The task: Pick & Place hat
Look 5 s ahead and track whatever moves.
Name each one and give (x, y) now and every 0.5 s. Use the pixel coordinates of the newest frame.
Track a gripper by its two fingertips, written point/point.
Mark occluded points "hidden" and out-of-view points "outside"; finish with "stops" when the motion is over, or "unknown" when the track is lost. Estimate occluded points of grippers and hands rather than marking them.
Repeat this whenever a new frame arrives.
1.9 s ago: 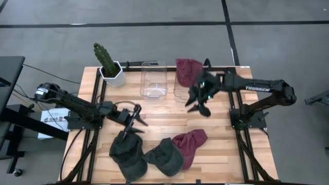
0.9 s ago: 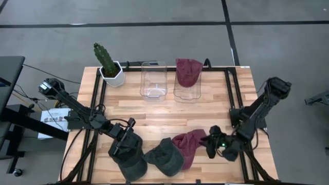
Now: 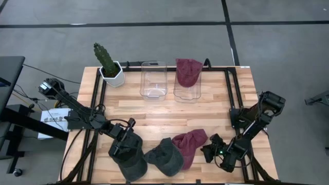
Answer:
maroon baseball cap: (188, 147) (186, 145) (183, 142) (200, 106) (191, 117) (184, 116) (182, 120) (177, 123) (177, 128) (179, 136) (180, 137)
robot's left gripper: (141, 142)/(138, 149) (141, 143)/(138, 149) (141, 142)/(138, 149) (142, 142)/(139, 149) (163, 133)/(161, 139) (177, 141)/(175, 146) (177, 139)/(175, 145) (177, 136)/(175, 142) (173, 146)/(169, 151) (172, 148)/(168, 153) (169, 151)/(164, 156)
robot's right gripper: (201, 149)/(203, 147) (196, 141)/(199, 139) (193, 132)/(193, 132) (197, 116)/(197, 116) (197, 110)/(197, 110) (189, 114)/(189, 114) (186, 122)/(186, 122) (182, 124)/(182, 124) (182, 127)/(182, 127) (189, 139)/(189, 139) (190, 141)/(190, 141)

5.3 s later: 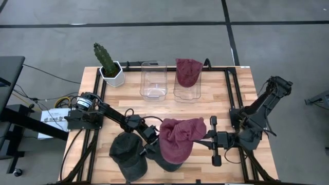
maroon baseball cap: (180, 138) (182, 140) (183, 141) (185, 142) (188, 141) (189, 139) (187, 136) (185, 133) (181, 131) (180, 128) (180, 125)
robot's left gripper: (168, 153)/(163, 157) (168, 153)/(163, 158) (168, 153)/(163, 158) (168, 153)/(163, 157) (173, 148)/(169, 153) (176, 144)/(173, 149) (176, 143)/(173, 149) (178, 139)/(175, 144) (178, 137)/(175, 143) (176, 138)/(174, 143) (175, 131)/(175, 132)
robot's right gripper: (193, 140)/(193, 140) (198, 141)/(198, 141) (200, 141)/(200, 141) (200, 139)/(200, 139) (194, 135)/(194, 135) (197, 138)/(197, 138) (192, 133)/(192, 133) (190, 133)/(190, 133) (190, 132)/(190, 132) (185, 127)/(185, 127) (189, 130)/(189, 130)

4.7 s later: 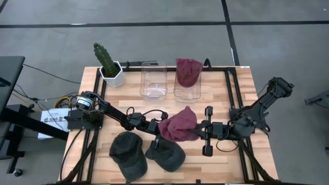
maroon baseball cap: (180, 126) (180, 125) (177, 126) (174, 127) (173, 133) (172, 138) (174, 131) (174, 135) (173, 136) (174, 142) (174, 138)
robot's left gripper: (177, 135)/(177, 136) (174, 132)/(174, 132) (167, 138)/(167, 139) (164, 138)/(164, 139) (165, 153)/(164, 153) (167, 146)/(167, 147) stops
robot's right gripper: (186, 129)/(186, 129) (190, 131)/(190, 131) (192, 138)/(192, 133) (194, 107)/(197, 104) (183, 84)/(183, 84) (167, 113)/(167, 113) (180, 110)/(180, 110) (173, 90)/(173, 90) (169, 107)/(169, 107) (167, 126)/(167, 126) (172, 108)/(172, 108)

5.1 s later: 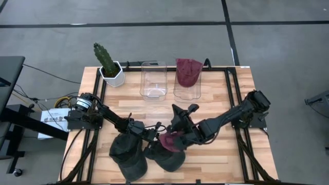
maroon baseball cap: (174, 137) (174, 142) (174, 146) (175, 145) (174, 141) (172, 146) (170, 151) (168, 157) (167, 158) (167, 157) (173, 128)
robot's left gripper: (167, 145)/(167, 146) (167, 145)/(167, 146) (166, 147)/(166, 147) (166, 146)/(166, 147) (166, 146)/(166, 147) (162, 154)/(161, 155) (152, 163)/(152, 163) (153, 161)/(153, 161) (155, 160)/(155, 160) (155, 159)/(155, 160) (161, 137)/(159, 142)
robot's right gripper: (173, 104)/(173, 104) (176, 103)/(176, 103) (176, 127)/(176, 127) (176, 118)/(176, 118) (171, 113)/(171, 113) (172, 109)/(172, 109) (171, 138)/(171, 135) (174, 169)/(172, 154) (169, 169)/(168, 155) (167, 163)/(166, 162) (170, 140)/(170, 140)

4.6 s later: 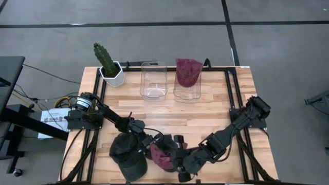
maroon baseball cap: (167, 157) (174, 121) (182, 86) (185, 79) (187, 79) (187, 78) stops
robot's left gripper: (156, 159)/(156, 159) (159, 127)/(157, 133) (139, 108)/(139, 114) (138, 109)/(138, 114) (138, 106)/(138, 111) (137, 98)/(138, 103) (136, 93)/(138, 98) (136, 93)/(138, 98) (137, 94)/(138, 99) (142, 102)/(143, 107) (145, 117)/(145, 122)
robot's right gripper: (166, 159)/(166, 159) (173, 132)/(173, 132) (183, 84)/(183, 84) (182, 71)/(182, 71) (183, 76)/(183, 76) (184, 71)/(184, 71) (186, 75)/(186, 72) (190, 77)/(192, 69) (187, 91)/(188, 83) (185, 122)/(185, 113) (187, 147)/(188, 138)

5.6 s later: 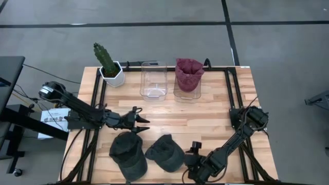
small dark gray baseball cap: (167, 153) (167, 153) (163, 151) (162, 148) (163, 146) (170, 135) (171, 129) stops
robot's left gripper: (150, 123)/(150, 128) (155, 126)/(155, 131) (155, 126)/(155, 131) (155, 126)/(155, 131) (155, 126)/(155, 131) (155, 126)/(155, 131) (155, 126)/(155, 131) (155, 123)/(155, 128) (156, 121)/(156, 126) stops
robot's right gripper: (185, 161)/(186, 152) (183, 164)/(184, 155) (178, 159)/(180, 151) (178, 154)/(178, 153) (179, 148)/(179, 148) (185, 141)/(185, 141) (188, 133)/(188, 133) (190, 132)/(190, 132) (190, 132)/(190, 132) (189, 132)/(189, 132) (186, 132)/(186, 132)

